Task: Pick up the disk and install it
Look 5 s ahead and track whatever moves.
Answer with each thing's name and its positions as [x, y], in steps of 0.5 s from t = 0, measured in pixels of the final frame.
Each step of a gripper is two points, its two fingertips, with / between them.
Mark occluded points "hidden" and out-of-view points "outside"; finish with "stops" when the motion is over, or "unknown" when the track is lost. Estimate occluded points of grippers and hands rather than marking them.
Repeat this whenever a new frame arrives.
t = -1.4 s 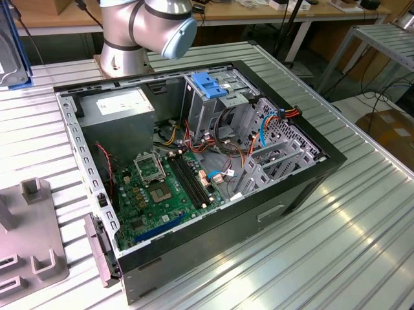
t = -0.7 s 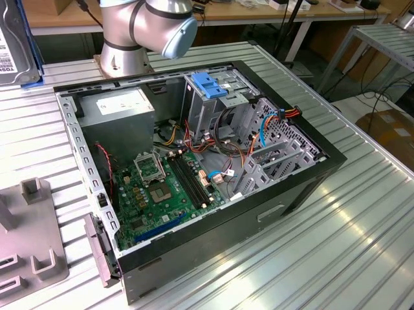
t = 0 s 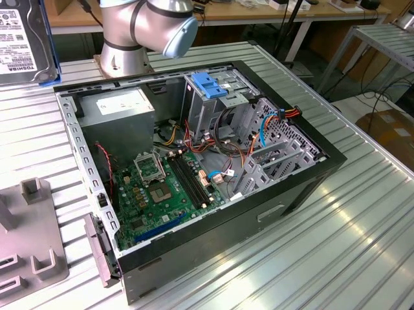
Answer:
hard disk in blue caddy: [2, 21] [9, 20] [16, 19] [23, 19] [30, 20] [39, 20] [48, 22] [57, 23] [69, 25] [81, 26] [94, 28]
gripper: outside outside outside outside outside outside/[3, 2] outside/[19, 2] outside/[24, 6] outside/[38, 9] outside/[59, 10] [66, 1]/[71, 12]

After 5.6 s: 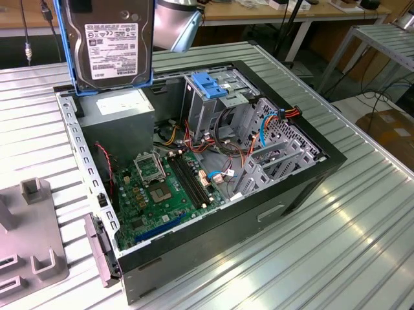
hard disk in blue caddy: [108, 30] [120, 31] [131, 32] [140, 34] [145, 37] [150, 42] [158, 44] [164, 45] [166, 46] [167, 48] [169, 49]
gripper: [80, 3]/[85, 15] [94, 5]/[100, 16] [105, 7]/[111, 18] [115, 9]/[121, 20] [118, 13]/[125, 25] [124, 17]/[131, 29] [133, 19]/[140, 30] [141, 21]/[148, 32] stops

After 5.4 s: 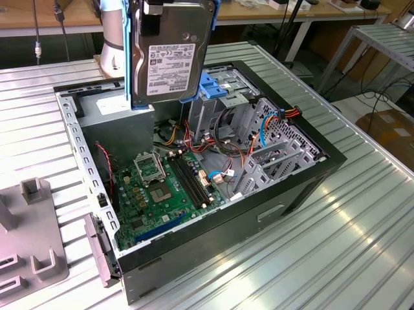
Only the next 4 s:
hard disk in blue caddy: [171, 50] [175, 56] [180, 62] [184, 68] [188, 73] [201, 74] [219, 72] [234, 70] [244, 70]
gripper: [144, 24]/[152, 36] [149, 30]/[157, 42] [154, 36]/[163, 49] [159, 41]/[168, 54] [163, 45]/[172, 59] [177, 47]/[186, 61] [199, 46]/[209, 59] [217, 46]/[227, 58] [228, 47]/[239, 59]

